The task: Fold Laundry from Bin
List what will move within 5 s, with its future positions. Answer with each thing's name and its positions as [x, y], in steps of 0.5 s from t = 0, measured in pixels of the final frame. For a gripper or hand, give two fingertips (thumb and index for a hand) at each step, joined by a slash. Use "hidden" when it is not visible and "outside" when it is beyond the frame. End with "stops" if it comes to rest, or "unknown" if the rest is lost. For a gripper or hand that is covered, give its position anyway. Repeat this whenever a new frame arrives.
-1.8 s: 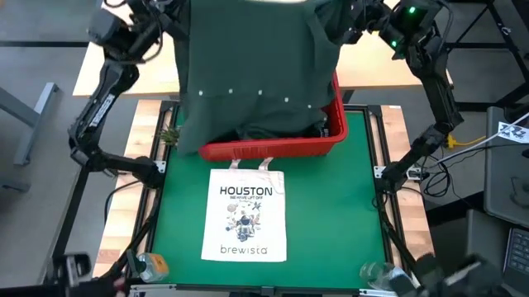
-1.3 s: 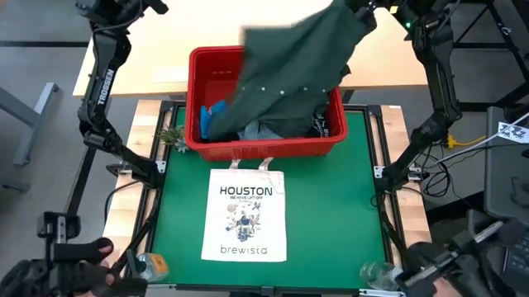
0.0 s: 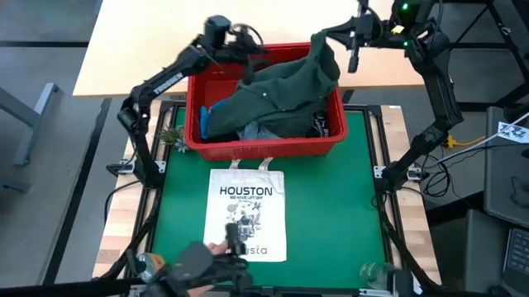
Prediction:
dark green buttoned shirt: [283, 93] [280, 97] [278, 100] [278, 100] [278, 100] [278, 100] [278, 100] [280, 100] [284, 120] [284, 147] [273, 170]
hand on the left: [232, 262]/[226, 243] [223, 257]/[233, 245] [213, 252]/[240, 247] [206, 254]/[237, 246] [206, 257]/[237, 246] [215, 253]/[246, 246] [210, 257]/[243, 252] outside outside outside outside
robot's left gripper: [272, 54]/[273, 63] [284, 67]/[284, 76] [279, 67]/[279, 72] [277, 64]/[278, 69] [278, 67]/[278, 75] [283, 70]/[284, 78] [282, 70]/[282, 70] [259, 63]/[259, 63] [243, 110]/[243, 110] [240, 184]/[240, 184] [233, 234]/[233, 234]
robot's right gripper: [324, 31]/[324, 31] [312, 52]/[312, 52] [309, 58]/[309, 57] [309, 57]/[309, 57] [309, 58]/[309, 57] [309, 58]/[309, 57] [312, 58]/[312, 58] [339, 56]/[339, 56] [345, 108]/[345, 107] [322, 187]/[322, 186] [318, 227]/[318, 227]

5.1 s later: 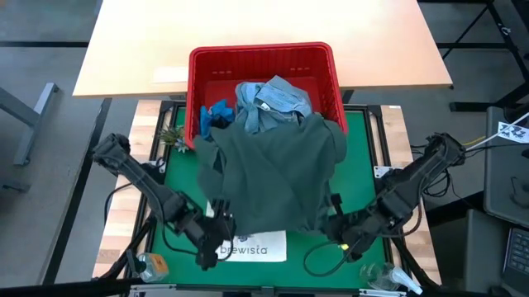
dark green buttoned shirt: [271, 174] [265, 190] [269, 196] [272, 202] [273, 205] [274, 207] stops
robot's left gripper: [232, 239]/[232, 239] [233, 266]/[233, 266] [231, 269]/[231, 271] [227, 276]/[227, 282] [237, 262]/[237, 268] [224, 222]/[225, 228] [216, 201]/[217, 207] [225, 195]/[226, 200] [232, 192]/[234, 198] [239, 203]/[240, 210] [234, 228]/[233, 228]
robot's right gripper: [321, 234]/[321, 234] [333, 255]/[333, 255] [338, 259]/[338, 259] [339, 261]/[339, 261] [339, 260]/[338, 259] [341, 260]/[336, 252] [336, 235]/[330, 228] [326, 233]/[321, 226] [315, 212]/[312, 204] [314, 208]/[311, 200] [325, 203]/[324, 196]

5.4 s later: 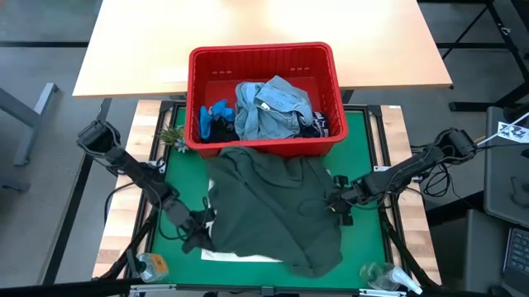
dark green buttoned shirt: [275, 210] [277, 212] [277, 212] [277, 211] [277, 211] [277, 211] [278, 213] [280, 215] stops
robot's left gripper: [215, 253]/[215, 253] [199, 273]/[199, 273] [200, 266]/[201, 267] [198, 258]/[200, 262] [197, 257]/[199, 261] [200, 255]/[202, 258] [205, 251]/[207, 254] [205, 251]/[206, 255] [207, 249]/[209, 253] [220, 238]/[220, 243] [235, 211]/[237, 216]
robot's right gripper: [334, 210]/[333, 203] [354, 208]/[354, 201] [355, 207]/[355, 200] [355, 208]/[355, 201] [351, 196]/[351, 189] [323, 214]/[322, 206] [324, 248]/[321, 241] [352, 273]/[348, 266] [349, 274]/[344, 267] [328, 236]/[325, 228] [317, 195]/[316, 187]

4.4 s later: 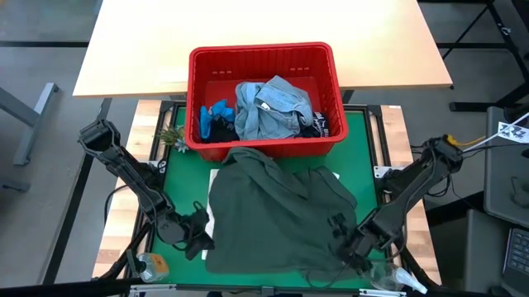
robot's left gripper: [216, 243]/[216, 248] [234, 214]/[235, 220] [232, 206]/[233, 211] [228, 205]/[230, 210] [224, 205]/[226, 211] [224, 208]/[226, 213] [224, 211]/[225, 216] [226, 235]/[225, 241] [231, 240]/[229, 248] stops
robot's right gripper: [335, 251]/[331, 243] [321, 199]/[319, 192] [313, 183]/[312, 176] [317, 182]/[315, 176] [342, 180]/[340, 173] [341, 176]/[339, 169] [338, 183]/[337, 175] [332, 215]/[329, 207] [337, 254]/[333, 246] [349, 266]/[344, 258] [343, 255]/[338, 247]

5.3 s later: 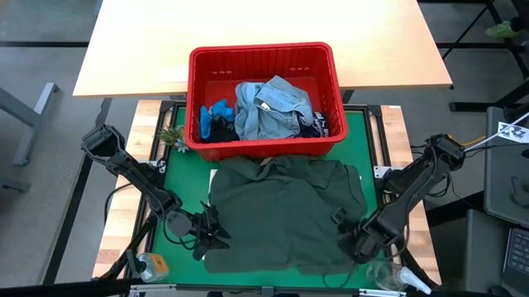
robot's left gripper: [231, 239]/[229, 247] [231, 239]/[229, 247] [231, 239]/[229, 247] [231, 239]/[229, 247] [224, 253]/[220, 263] [224, 268]/[219, 280] [218, 265]/[214, 276] [219, 256]/[216, 265] [217, 261]/[217, 262] [218, 260]/[218, 260] [220, 255]/[220, 255]
robot's right gripper: [345, 239]/[339, 233] [356, 244]/[348, 240] [364, 248]/[356, 245] [355, 249]/[349, 247] [353, 249]/[352, 248] [353, 249]/[352, 248] [353, 249]/[352, 248] [351, 247]/[350, 247] [350, 246]/[349, 246] [345, 245]/[345, 245] [341, 237]/[341, 237]

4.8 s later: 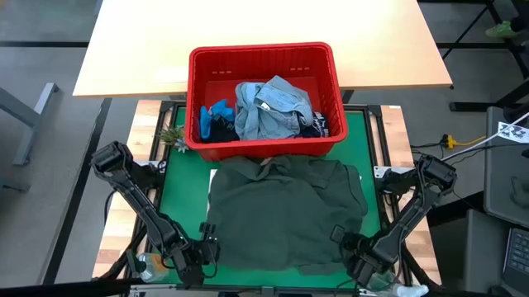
dark green buttoned shirt: [284, 214] [284, 213] [286, 209] [288, 193] stops
clear spray bottle: [390, 284] [380, 276] stops
robot's left gripper: [219, 256]/[219, 256] [221, 253]/[221, 253] [218, 235]/[218, 235] [216, 203]/[216, 203] [220, 188]/[220, 188] [215, 186]/[215, 186] [215, 183]/[216, 187] [216, 193]/[219, 200] [216, 213]/[219, 219] [219, 218]/[223, 222] [220, 216]/[224, 220]
robot's right gripper: [345, 240]/[345, 240] [339, 235]/[339, 235] [346, 230]/[346, 230] [357, 208]/[357, 208] [360, 202]/[360, 202] [361, 197]/[360, 197] [362, 199]/[361, 194] [374, 205]/[370, 197] [370, 210]/[367, 201] [364, 217]/[361, 208] [354, 221]/[351, 212]

